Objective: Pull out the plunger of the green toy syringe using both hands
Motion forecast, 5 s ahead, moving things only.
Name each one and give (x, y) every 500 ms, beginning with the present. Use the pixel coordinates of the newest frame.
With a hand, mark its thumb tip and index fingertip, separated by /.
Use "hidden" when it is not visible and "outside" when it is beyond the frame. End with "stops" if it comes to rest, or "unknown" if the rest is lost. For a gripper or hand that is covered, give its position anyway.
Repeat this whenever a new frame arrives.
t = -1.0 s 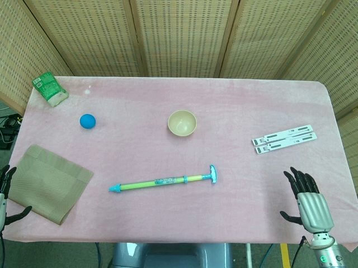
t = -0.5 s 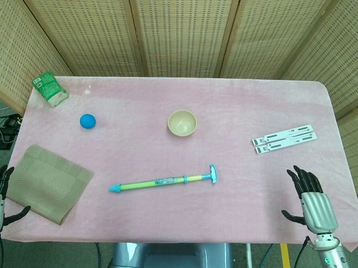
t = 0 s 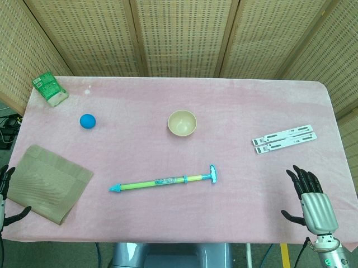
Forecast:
green toy syringe with blue ends: (163, 181) (163, 181) (163, 181) (163, 181) (163, 182) (162, 182) (167, 182) (176, 179) (185, 170) (187, 160) (184, 158)
left robot hand: (30, 207)/(15, 167) (30, 207)/(15, 167) (29, 206)/(12, 166) (30, 206)/(13, 166) (28, 205)/(11, 166) (29, 204)/(12, 165) (31, 203)/(15, 164) (36, 200)/(22, 161) (45, 183)/(34, 144) (61, 170)/(57, 149) (81, 164)/(82, 144)
right robot hand: (281, 211)/(287, 170) (268, 202)/(268, 179) (230, 198)/(226, 179) (206, 191)/(203, 178) (200, 187)/(197, 176) (202, 183)/(200, 174) (206, 179)/(205, 173) (214, 169)/(213, 163) (224, 161)/(222, 155) (226, 155)/(225, 148) (224, 153)/(223, 146)

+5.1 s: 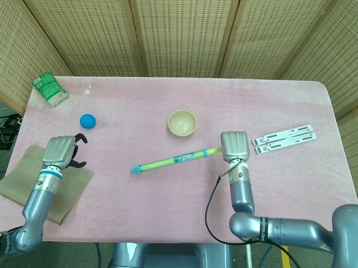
green toy syringe with blue ends: (183, 158) (182, 154) (178, 156) (177, 156) (176, 156) (176, 155) (176, 154) (177, 153) (178, 154) (180, 160) (181, 167)
left robot hand: (86, 163)/(87, 142) (107, 164)/(109, 147) (120, 167)/(122, 150) (128, 169)/(130, 152) (131, 169)/(134, 154) (131, 166)/(133, 156) (121, 164)/(123, 154) (109, 162)/(110, 152) (102, 162)/(103, 152) (99, 168)/(101, 150) (96, 175)/(101, 145)
right robot hand: (224, 152)/(223, 146) (223, 151)/(222, 145) (220, 152)/(219, 146) (218, 153)/(217, 146) (218, 154)/(217, 147) (219, 154)/(218, 147) (227, 153)/(227, 146) (241, 154)/(241, 146) (250, 155)/(251, 148) (255, 161)/(256, 149) (257, 170)/(258, 150)

